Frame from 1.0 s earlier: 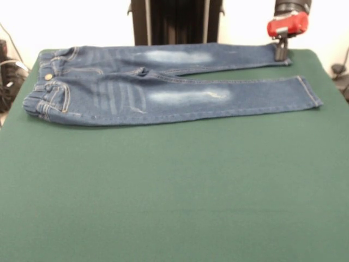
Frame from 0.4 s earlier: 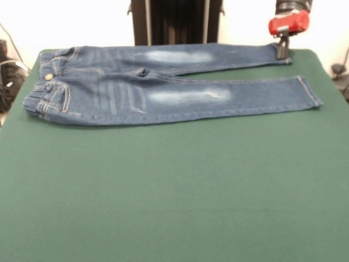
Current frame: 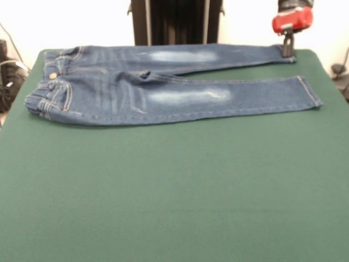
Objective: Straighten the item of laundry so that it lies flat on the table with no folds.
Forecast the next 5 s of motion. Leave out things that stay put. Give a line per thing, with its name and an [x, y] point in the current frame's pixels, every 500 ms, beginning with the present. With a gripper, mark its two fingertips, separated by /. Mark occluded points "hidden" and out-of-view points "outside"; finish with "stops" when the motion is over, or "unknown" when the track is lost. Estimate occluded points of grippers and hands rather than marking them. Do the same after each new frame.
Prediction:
black robot gripper: [285, 56]/[290, 57] [287, 56]/[291, 56] [288, 56]/[293, 56] [288, 56]/[293, 56] [288, 56]/[293, 56] [288, 56]/[293, 56] [288, 55]/[293, 55] [288, 49]/[293, 49] [292, 38]/[296, 38] [294, 29]/[298, 29] [297, 25]/[301, 25]

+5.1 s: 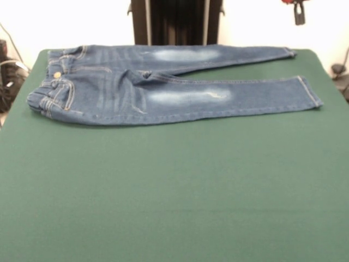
black robot gripper: [298, 25]/[302, 24] [285, 37]/[290, 36] [268, 48]/[272, 48] [263, 50]/[268, 50] [262, 48]/[266, 48] [258, 43]/[262, 43] [258, 14]/[262, 14] [257, 3]/[262, 4] [253, 8]/[258, 8] [255, 13]/[259, 14] [257, 19]/[262, 19]

